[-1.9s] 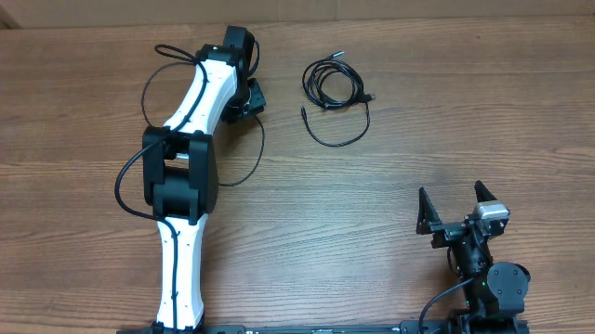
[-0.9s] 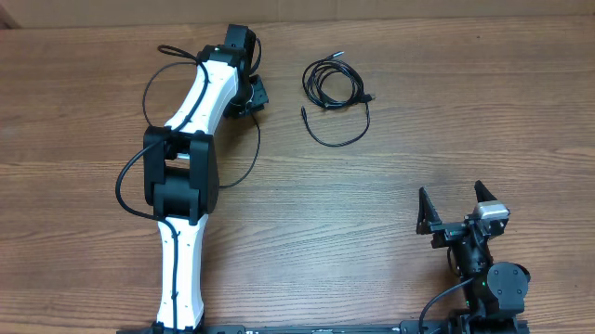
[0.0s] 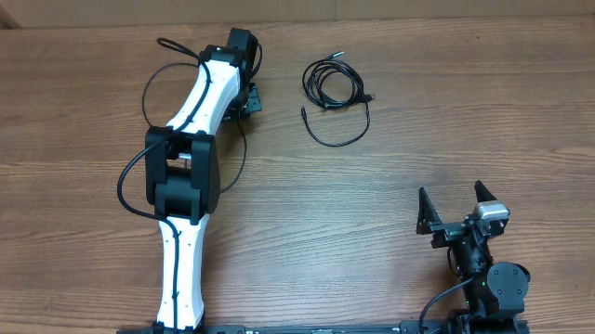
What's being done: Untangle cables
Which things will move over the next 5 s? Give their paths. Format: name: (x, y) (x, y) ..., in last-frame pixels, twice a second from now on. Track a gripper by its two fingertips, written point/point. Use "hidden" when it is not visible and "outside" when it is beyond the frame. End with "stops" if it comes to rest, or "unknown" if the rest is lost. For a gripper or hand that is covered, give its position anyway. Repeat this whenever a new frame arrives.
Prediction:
loose black USB cable: (194, 126) (195, 125) (201, 118) (201, 118) (201, 118) (201, 119) (202, 119) (208, 121) stops
robot's left gripper: (236, 120)/(236, 120) (238, 107)/(238, 107) (206, 36)/(206, 36) (151, 104)/(187, 92) (128, 137)/(157, 121) (153, 142)/(179, 128) (163, 141)/(163, 141) (185, 121)/(185, 121) (229, 88)/(230, 88) (256, 100)/(265, 97) (187, 132)/(221, 117)

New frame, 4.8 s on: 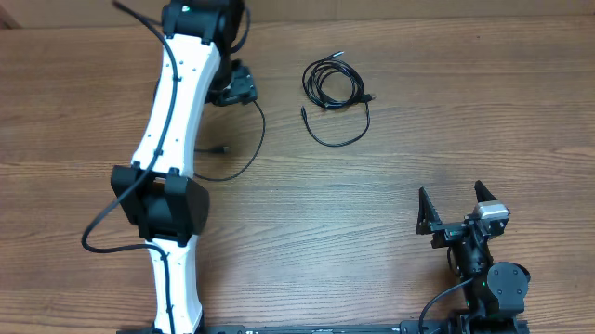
loose black USB cable: (209, 122) (209, 122) (209, 122) (210, 123) (210, 124) (217, 130) (222, 132) (233, 136) (240, 148) stops
robot's left gripper: (201, 115)/(240, 104) (198, 149)/(226, 131) (200, 163)/(219, 143) (205, 158)/(208, 156) (213, 166)/(213, 166) (238, 163)/(238, 163) (257, 156)/(257, 156) (281, 164)/(281, 164) (297, 174)/(297, 174) (245, 139)/(284, 134) (170, 114)/(204, 105)

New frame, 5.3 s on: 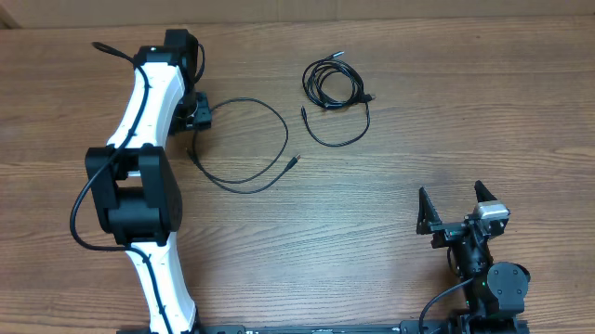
robot's left gripper: (176, 133)/(198, 129) (199, 145)/(212, 142) (184, 145)/(198, 141) (163, 125)/(187, 120) (169, 142)/(187, 138) (189, 136)/(189, 136) (186, 88)/(186, 88) (170, 106)/(180, 100) (180, 140)/(196, 132) (191, 145)/(198, 141) (191, 147)/(194, 145)

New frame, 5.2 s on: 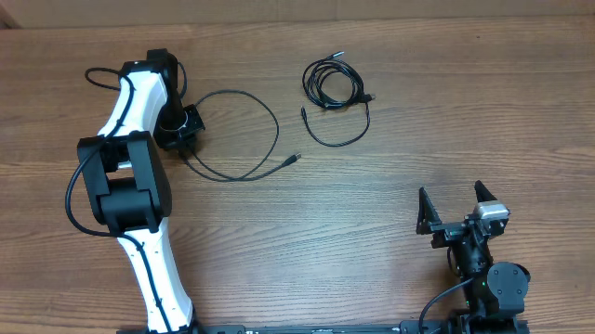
robot's left gripper: (190, 150)/(191, 149) (186, 143)/(187, 143) (171, 75)/(171, 75) (174, 127)/(209, 111) (222, 138)/(253, 136) (243, 139)/(271, 150) (228, 145)/(265, 146) (214, 138)/(256, 146) (230, 148)/(263, 163) (245, 147)/(271, 170) (255, 163)/(270, 177)

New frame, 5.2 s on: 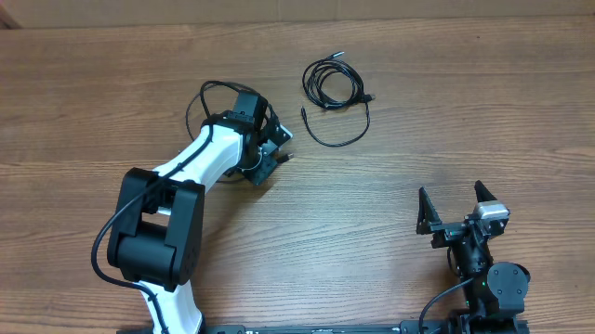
loose black USB cable: (234, 137) (230, 142) (230, 137) (230, 137) (228, 141) (227, 142) (224, 140) (231, 130) (238, 117) (233, 111) (226, 107)
robot's left gripper: (258, 170)/(263, 175) (258, 176)/(258, 176) (262, 126)/(262, 126) (259, 162)/(259, 162) (258, 172)/(265, 173) (253, 168)/(263, 171) (254, 171)/(255, 171) (262, 157)/(262, 157) (270, 72)/(270, 72) (255, 9)/(255, 9) (219, 30)/(219, 30)

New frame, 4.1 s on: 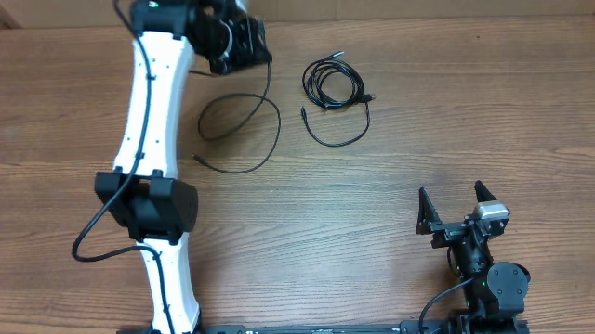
loose black USB cable: (239, 114) (232, 110) (225, 107) (195, 99) (159, 114) (149, 122) (149, 122) (149, 122) (149, 122) (149, 114) (161, 97)
robot's left gripper: (271, 55)/(271, 55) (249, 12)/(250, 12) (216, 15)/(216, 15) outside (2, 37)/(42, 9) (65, 86)/(103, 61) (81, 156)/(112, 129) (84, 161)/(84, 161) (87, 183)/(87, 183) (84, 164)/(84, 164) (102, 97)/(102, 97)

